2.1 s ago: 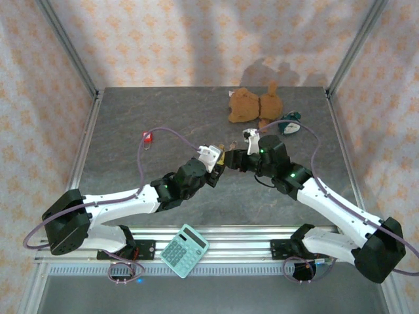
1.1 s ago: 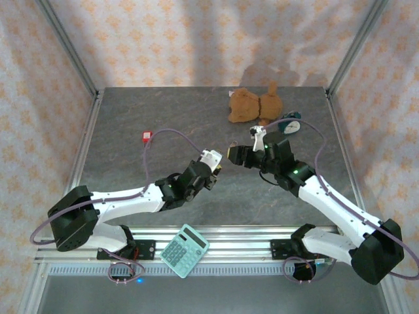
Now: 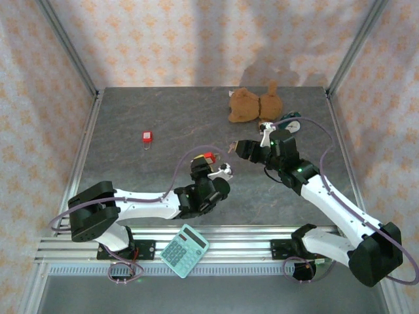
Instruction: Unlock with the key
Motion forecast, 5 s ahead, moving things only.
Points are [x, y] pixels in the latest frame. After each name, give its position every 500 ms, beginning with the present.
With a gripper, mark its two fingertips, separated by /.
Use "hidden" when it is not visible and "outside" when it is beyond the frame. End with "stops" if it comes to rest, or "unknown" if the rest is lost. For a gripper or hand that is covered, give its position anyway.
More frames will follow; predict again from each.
red padlock with key: [206, 159] [206, 162] [208, 163] [209, 164] [209, 164] [210, 164] [212, 166] [213, 166] [214, 165] stops
robot's left gripper: [202, 157]/[205, 162] [202, 160]/[204, 165] [205, 161]/[207, 165] [206, 161]/[208, 165] [207, 162]/[208, 166] [207, 162]/[208, 166] [210, 164]/[211, 168] [210, 163]/[211, 168] [211, 160]/[213, 165] stops
robot's right gripper: [238, 145]/[248, 146] [229, 152]/[239, 152] [227, 156]/[237, 155] [224, 161]/[233, 160] [222, 162]/[229, 161] [221, 164]/[227, 163] [222, 163]/[228, 162] [222, 161]/[231, 161] [220, 153]/[227, 159] [217, 154]/[223, 161] [216, 157]/[219, 162]

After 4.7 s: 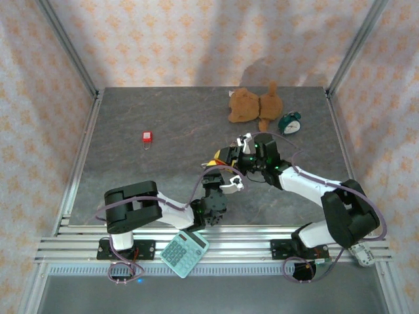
red padlock with key: [216, 164] [216, 162] [220, 156] [227, 152] [227, 156] [227, 160] stops
robot's left gripper: [214, 163]/[215, 166] [213, 161]/[215, 165] [212, 159]/[219, 171] [189, 144]/[206, 159] [199, 152]/[210, 167] [211, 151]/[217, 162] [213, 158]/[215, 163] [212, 160]/[213, 161] [209, 157]/[210, 160] [211, 149]/[219, 168] [222, 156]/[226, 168]
robot's right gripper: [215, 157]/[220, 164] [216, 157]/[219, 161] [219, 147]/[222, 151] [228, 145]/[232, 149] [228, 146]/[231, 150] [227, 152]/[230, 155] [227, 153]/[230, 156] [227, 153]/[231, 155] [228, 152]/[231, 155] [227, 155]/[230, 157] [224, 157]/[228, 160]

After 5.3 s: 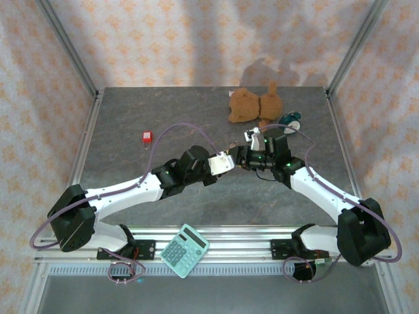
red padlock with key: [228, 161] [223, 156] [223, 156] [223, 155] [221, 152] [206, 163] [197, 161] [196, 151] [195, 145] stops
robot's left gripper: [223, 160]/[225, 165] [217, 155]/[220, 159] [221, 151]/[223, 155] [221, 151]/[223, 156] [201, 146]/[215, 163] [168, 154]/[188, 167] [164, 158]/[185, 169] [158, 158]/[180, 167] [159, 158]/[180, 168] [159, 159]/[180, 169] [155, 158]/[177, 167]
robot's right gripper: [224, 156]/[228, 158] [231, 145]/[238, 153] [227, 146]/[233, 155] [228, 149]/[230, 152] [230, 143]/[232, 145] [208, 157]/[211, 159] [200, 149]/[203, 151] [200, 139]/[202, 141] [203, 137]/[205, 139] [201, 136]/[205, 140] [213, 131]/[221, 138]

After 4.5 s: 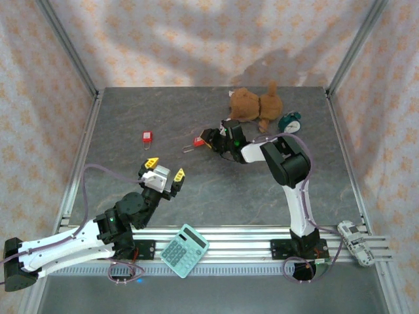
robot's left gripper: [159, 159]/[180, 169] [156, 158]/[178, 167] [125, 151]/[150, 151] [132, 149]/[161, 149] [128, 140]/[156, 134] [122, 140]/[146, 129] [132, 146]/[148, 139] [139, 143]/[154, 139] [138, 142]/[148, 139] stops
robot's right gripper: [201, 136]/[205, 140] [212, 132]/[220, 138] [221, 129]/[231, 134] [250, 146]/[263, 152] [251, 152]/[266, 156] [248, 155]/[260, 159] [243, 157]/[255, 160] [236, 152]/[248, 155] [233, 151]/[245, 153] stops

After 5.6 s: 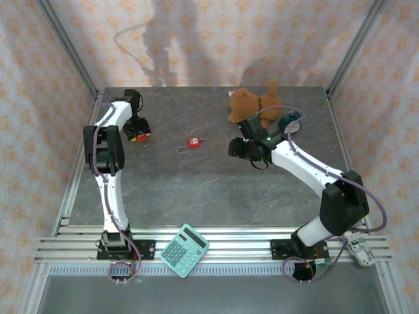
red padlock: [142, 139] [142, 140] [141, 141] [146, 146] [172, 167] [194, 180] [197, 183] stops
small brass key on ring: hidden hidden hidden [232, 147] [232, 147] [232, 147] [232, 147] [232, 148] [236, 160] [242, 178] [240, 182]
robot's left gripper: [135, 139]/[146, 135] [135, 140]/[144, 137] [137, 140]/[143, 138] [139, 142]/[146, 140] [169, 163]/[176, 162] [191, 178]/[199, 179] [189, 179]/[205, 180] [177, 164]/[194, 165] [173, 167]/[191, 168] [175, 176]/[192, 176] [174, 178]/[191, 177]
robot's right gripper: [233, 150]/[245, 152] [231, 150]/[243, 153] [232, 149]/[244, 152] [235, 152]/[246, 154] [240, 158]/[251, 160] [242, 158]/[253, 161] [230, 138]/[240, 139] [233, 140]/[239, 141] [242, 152]/[246, 152] [242, 174]/[251, 177] [239, 178]/[248, 182]

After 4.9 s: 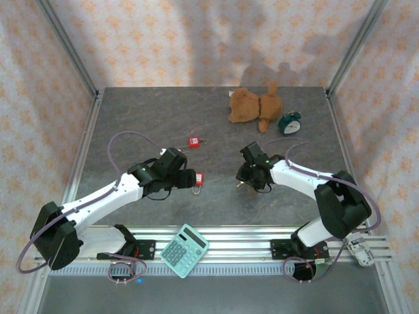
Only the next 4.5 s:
small brass key on ring: [242, 183] [235, 179] [230, 176] [230, 173] [230, 172] [230, 173] [230, 174] stops
robot's right gripper: [241, 177]/[250, 182] [225, 174]/[234, 178] [227, 162]/[235, 164] [229, 165]/[238, 166] [223, 169]/[232, 169] [227, 172]/[235, 171] [229, 173]/[237, 171] [228, 172]/[234, 169] [230, 173]/[235, 170] [231, 173]/[235, 172]

